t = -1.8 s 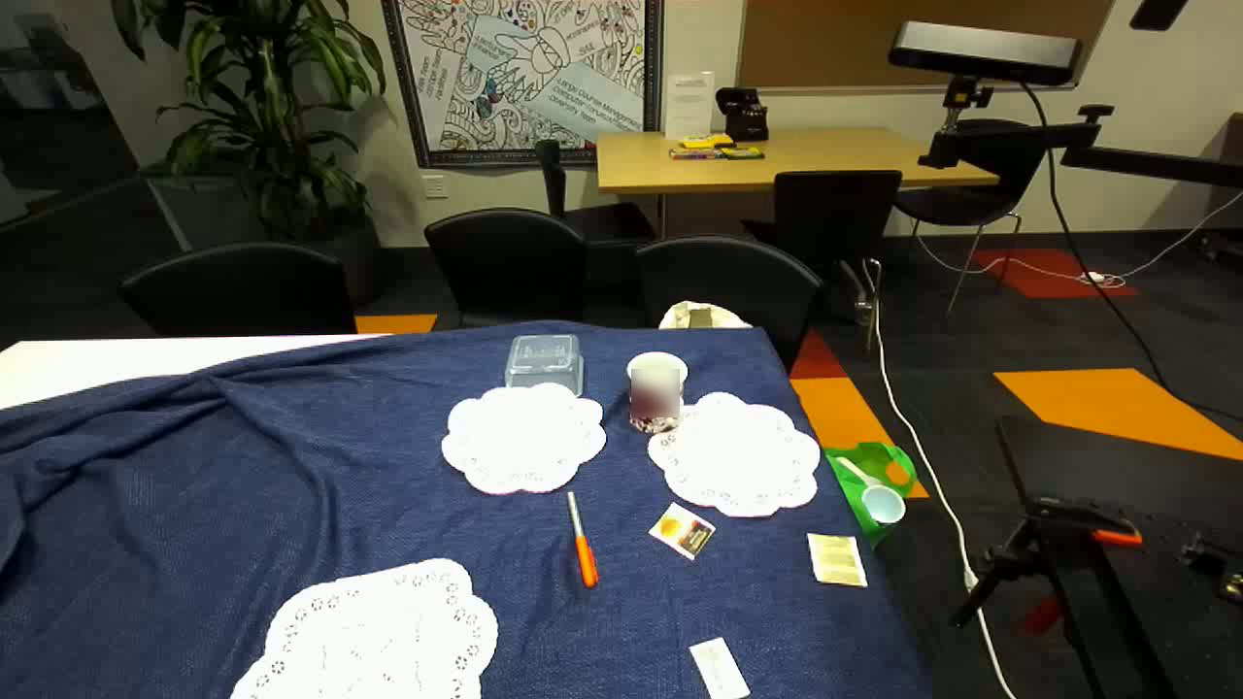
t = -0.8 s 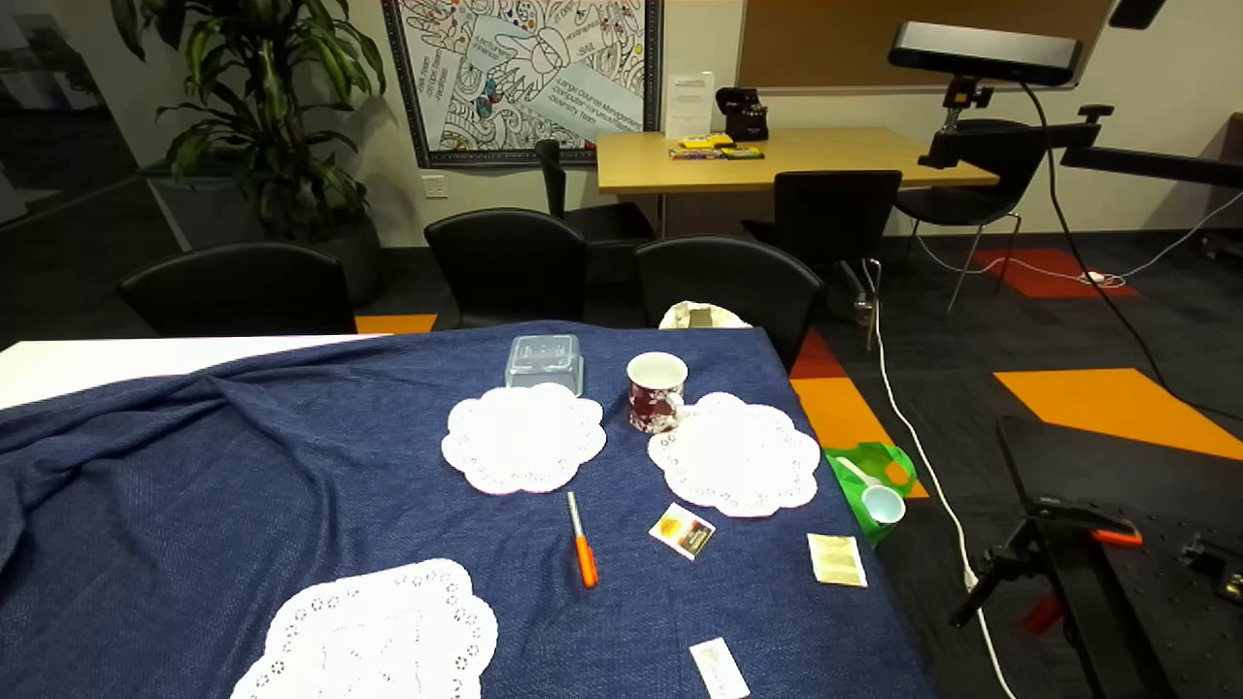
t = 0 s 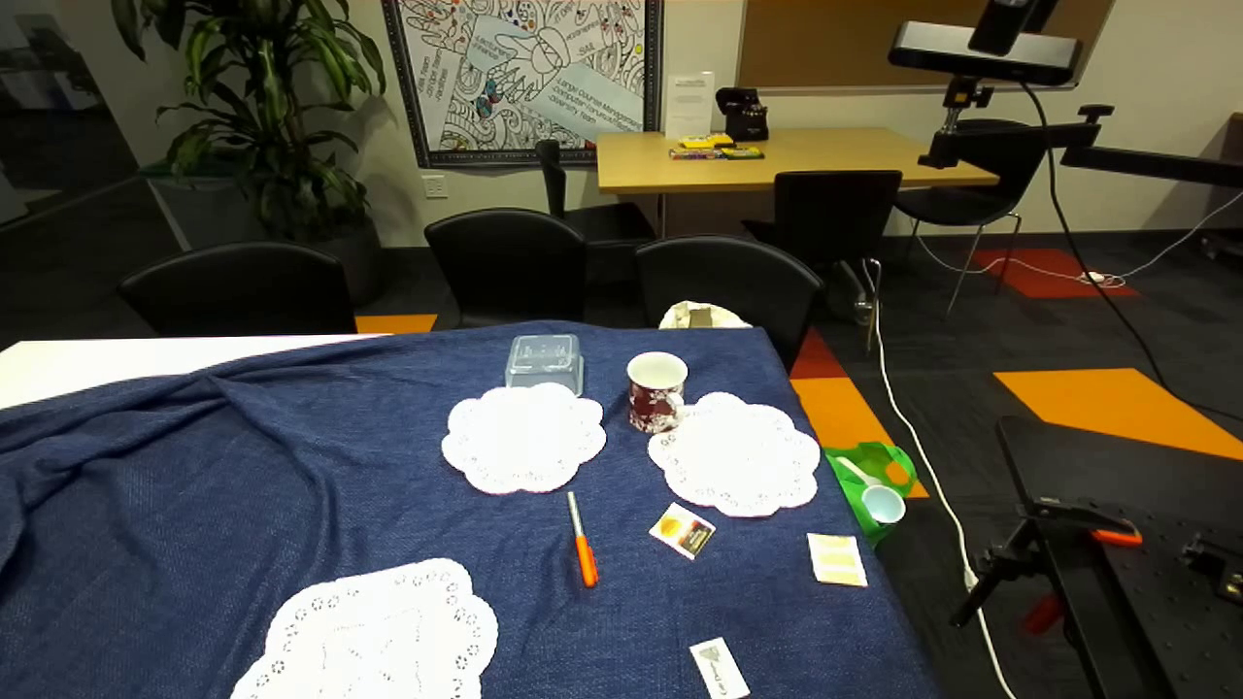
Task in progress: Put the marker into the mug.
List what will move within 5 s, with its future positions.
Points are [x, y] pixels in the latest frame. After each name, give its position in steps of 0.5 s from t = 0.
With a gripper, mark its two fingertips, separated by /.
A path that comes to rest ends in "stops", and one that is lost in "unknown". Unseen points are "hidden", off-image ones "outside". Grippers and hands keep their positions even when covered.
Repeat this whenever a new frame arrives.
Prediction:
gripper: [1016, 28]/[985, 47] [916, 107]/[856, 115] [825, 204]/[746, 213] [749, 293]/[667, 313] [705, 362]/[624, 388] [704, 369]/[623, 396] [706, 382]/[628, 408] [666, 425]/[587, 437] [645, 460]/[568, 471] [640, 492]/[567, 506] [644, 516]/[573, 531]

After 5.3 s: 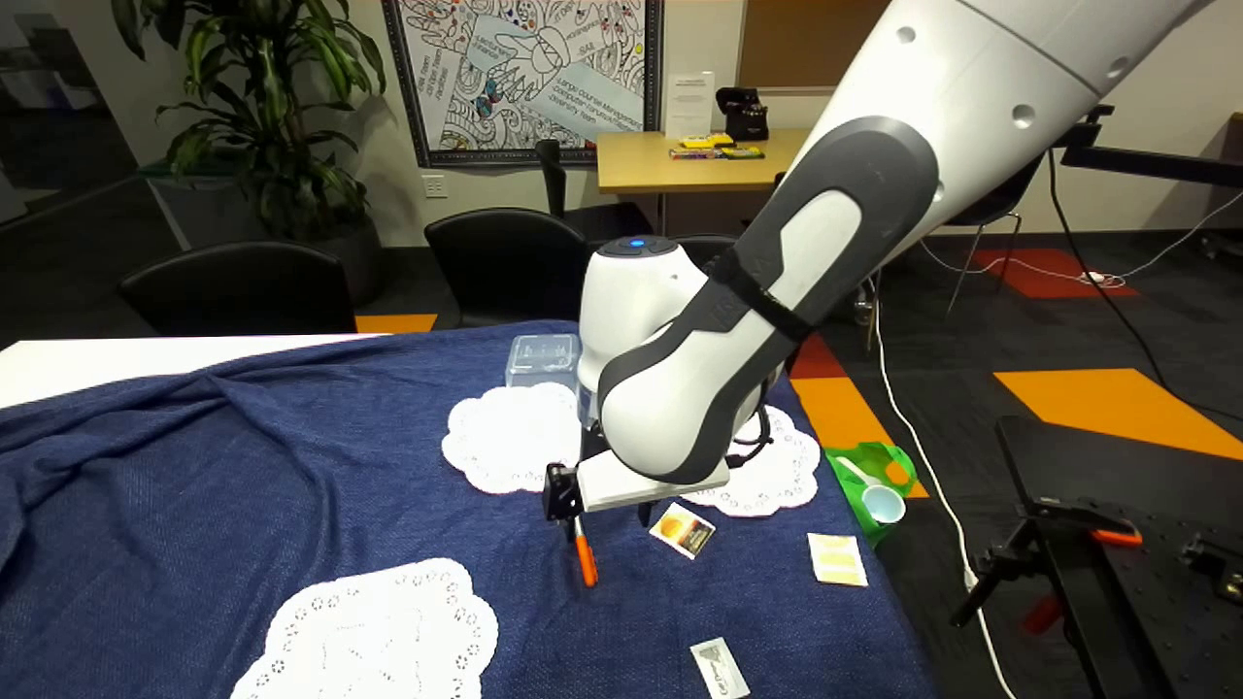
orange and grey marker: [583, 540] [583, 540] [583, 540] [583, 539] [584, 537] [586, 505] [588, 461] [585, 411] [586, 404] hidden hidden
gripper: [639, 517]/[572, 531] [624, 526]/[569, 537] [615, 530]/[570, 538] [599, 533]/[576, 537] [589, 533]/[579, 535] [583, 523]/[573, 524] [593, 459]/[583, 460] [587, 407]/[577, 408] [588, 402]/[578, 403] [595, 379]/[586, 380] [608, 332]/[598, 331]

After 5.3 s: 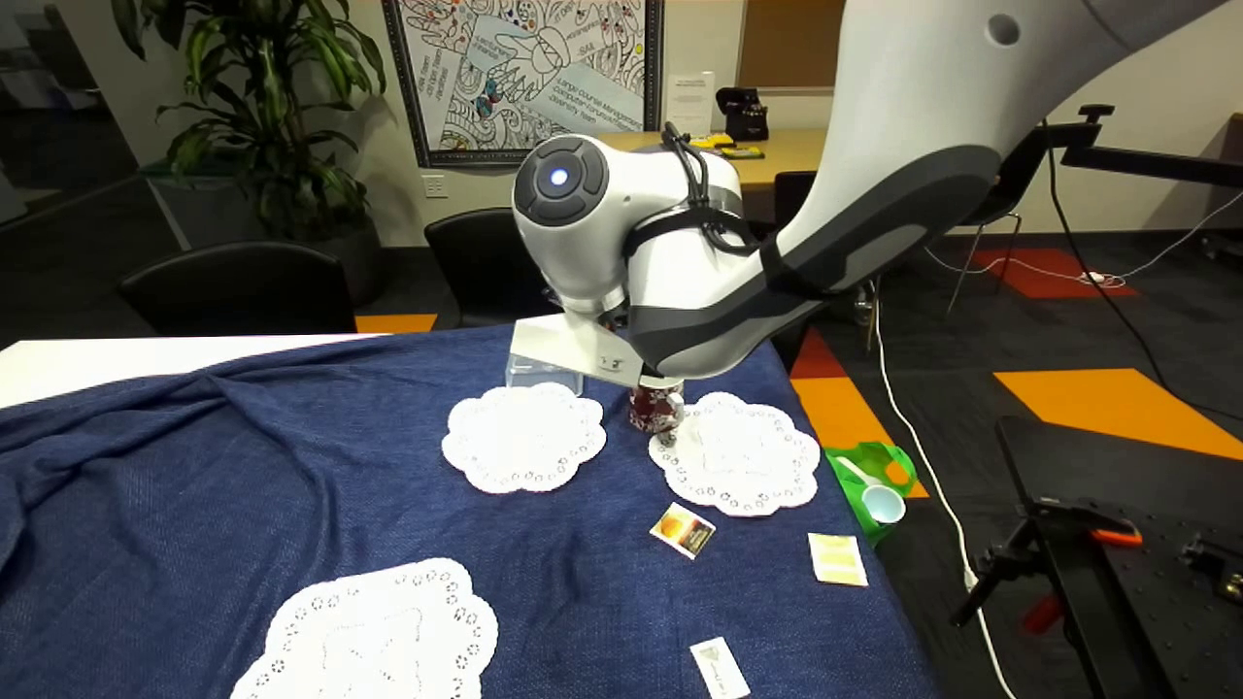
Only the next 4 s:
orange and grey marker: hidden hidden [699, 282] [683, 298] [665, 317] [660, 339] [660, 379] [660, 384] hidden
gripper: [611, 322]/[603, 319] [643, 305]/[635, 301] [697, 294]/[690, 289] [683, 308]/[676, 304] [667, 325]/[660, 321] [662, 341]/[655, 338] [667, 356]/[649, 349] [674, 361]/[629, 343] [674, 309]/[624, 287]

